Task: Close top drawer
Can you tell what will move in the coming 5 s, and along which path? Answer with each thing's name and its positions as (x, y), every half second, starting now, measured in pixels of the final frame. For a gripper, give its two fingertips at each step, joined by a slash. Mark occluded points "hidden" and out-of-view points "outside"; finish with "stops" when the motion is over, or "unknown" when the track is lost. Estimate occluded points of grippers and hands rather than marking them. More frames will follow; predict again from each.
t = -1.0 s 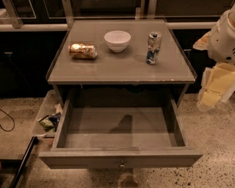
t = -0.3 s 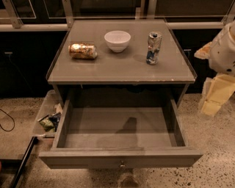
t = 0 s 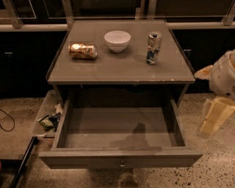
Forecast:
gray wooden drawer: (121, 129) (121, 129) (121, 129) (121, 129) (121, 129) (121, 129) (121, 129) (121, 129) (121, 129) (120, 124) (120, 119)
robot gripper with yellow fingers: (195, 75)/(202, 136) (193, 113)/(195, 150) (190, 133)/(190, 149) (186, 143)/(186, 147) (181, 147)/(182, 151) (166, 153)/(167, 156) (159, 157)/(159, 160) (155, 159)/(155, 163) (151, 162)/(151, 166) (150, 153)/(153, 172) (149, 143)/(154, 178)

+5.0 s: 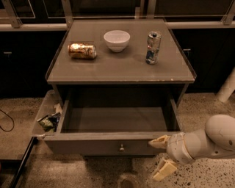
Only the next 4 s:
gray wooden drawer: (120, 119) (120, 111) (120, 108) (120, 105) (120, 103) (120, 101) (120, 101) (120, 97) (120, 95)
robot gripper with yellow fingers: (149, 143)/(154, 178) (148, 132)/(148, 151) (149, 128)/(150, 130) (151, 125)/(151, 128) (153, 123)/(153, 126) (154, 120)/(154, 127) (155, 115)/(153, 135) (159, 106)/(156, 142) (166, 96)/(166, 138)

